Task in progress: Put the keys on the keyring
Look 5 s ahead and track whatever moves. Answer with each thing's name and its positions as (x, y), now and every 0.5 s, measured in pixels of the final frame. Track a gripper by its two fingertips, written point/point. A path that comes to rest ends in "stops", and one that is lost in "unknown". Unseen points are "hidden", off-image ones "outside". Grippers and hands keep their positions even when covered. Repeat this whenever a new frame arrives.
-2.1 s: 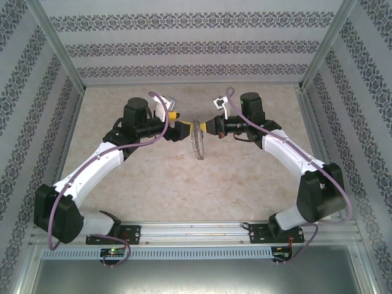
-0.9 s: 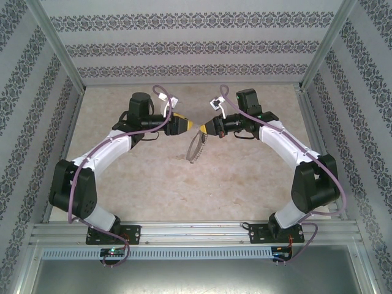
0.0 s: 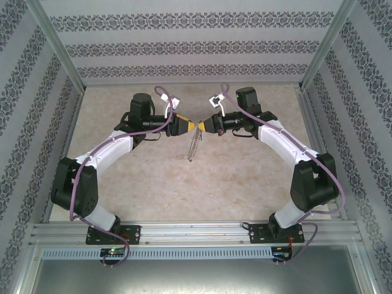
metal hoop with keyrings: (195, 142) (196, 142) (198, 142) (197, 142) (201, 139) (200, 137) (199, 134) (196, 135) (193, 135) stops
small key: (201, 136) (200, 136) (200, 135) (200, 135) (204, 128) (202, 126) (202, 125) (201, 124) (200, 126) stops
robot's left gripper: (191, 123)/(194, 126) (194, 126)/(196, 128) (196, 126)/(198, 128) (197, 126)/(197, 126) (199, 122)/(199, 122) (198, 120)/(198, 120) stops
robot's right gripper: (199, 126)/(199, 126) (198, 127)/(199, 127) (198, 126)/(199, 126) (198, 126)/(199, 126) (214, 124)/(219, 121) (211, 135)/(218, 132) (202, 130)/(209, 127) (199, 127)/(202, 126) (198, 129)/(199, 129) (193, 131)/(193, 131) (193, 132)/(193, 132)

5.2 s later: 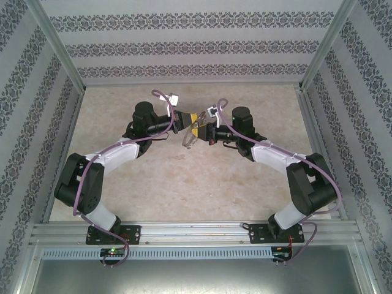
metal hoop with keyrings: (194, 131) (198, 132) (197, 131) (195, 130) (196, 132) (197, 132) (198, 133) (197, 133) (203, 131) stops
small key: (197, 125) (200, 125) (200, 124) (201, 125) (201, 126) (201, 126) (202, 126) (202, 127) (208, 124) stops
robot's right gripper: (193, 131)/(193, 131) (193, 132)/(195, 131) (208, 121)/(210, 119) (206, 111)/(208, 111) (206, 109)/(207, 108) (202, 111)/(203, 111) (201, 112)/(202, 112) (200, 113)/(200, 113) (208, 112)/(208, 112) stops

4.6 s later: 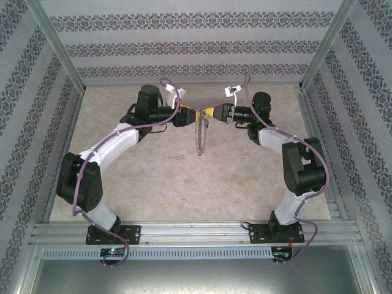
robot's left gripper: (194, 111)/(199, 114) (199, 111)/(202, 113) (201, 110)/(204, 111) (202, 110)/(205, 111) (203, 111)/(205, 112) (204, 111)/(205, 112) (204, 113)/(204, 113) (205, 117)/(205, 117) (204, 115)/(204, 115) (203, 113)/(203, 113) (202, 110)/(202, 110)
robot's right gripper: (206, 111)/(206, 111) (206, 111)/(206, 111) (206, 111)/(206, 111) (206, 111)/(206, 111) (206, 111)/(206, 110) (206, 111)/(206, 110) (206, 111)/(206, 111) (210, 109)/(211, 108) (219, 106)/(223, 105) (225, 120)/(232, 120) (211, 129)/(218, 126)

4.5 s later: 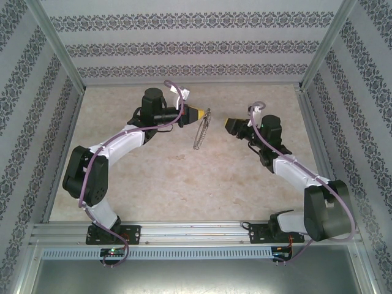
metal hoop with keyrings: (202, 129) (202, 129) (201, 128) (201, 128) (199, 128) (197, 128) (195, 128) (193, 130) (189, 129) (197, 130) (202, 129)
small key: (207, 123) (206, 121) (206, 120) (205, 119) (203, 120) (201, 121) (200, 122) (200, 122) (199, 121) (200, 123) (208, 123)
robot's right gripper: (225, 120)/(232, 120) (211, 129)/(218, 126) (204, 125)/(212, 122) (204, 122)/(205, 121) (202, 123)/(203, 123) (202, 124)/(202, 123) (198, 123)/(198, 123) (200, 124)/(200, 123) (195, 122)/(195, 122) (197, 124)/(200, 122) (214, 122)/(217, 119)

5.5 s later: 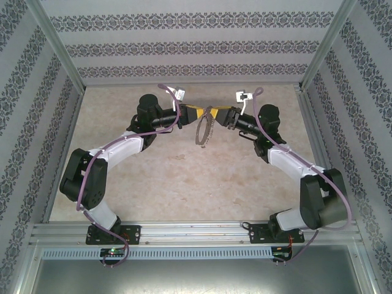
robot's left gripper: (203, 111)/(203, 111) (202, 111)/(203, 111) (202, 111)/(203, 111) (202, 110)/(202, 110) (201, 109)/(203, 111) (197, 102)/(200, 105) (201, 108)/(203, 110) (202, 109)/(203, 110) stops
robot's right gripper: (211, 111)/(214, 110) (207, 111)/(208, 110) (205, 112)/(207, 112) (205, 110)/(206, 110) (206, 110)/(206, 110) (209, 107)/(209, 107) (206, 109)/(206, 109) (206, 110)/(206, 110) (206, 110)/(206, 110) (206, 109)/(206, 109) (220, 112)/(223, 111)

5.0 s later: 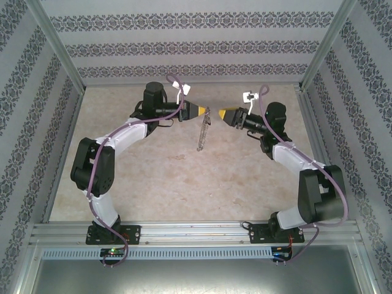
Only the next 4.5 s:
robot's right gripper: (220, 111)/(223, 110) (213, 127)/(218, 126) (208, 122)/(214, 119) (208, 122)/(208, 122) (202, 124)/(202, 124) (204, 120)/(204, 120) (212, 125)/(216, 124) (218, 112)/(222, 111) (209, 110)/(212, 110) (208, 107)/(210, 107)

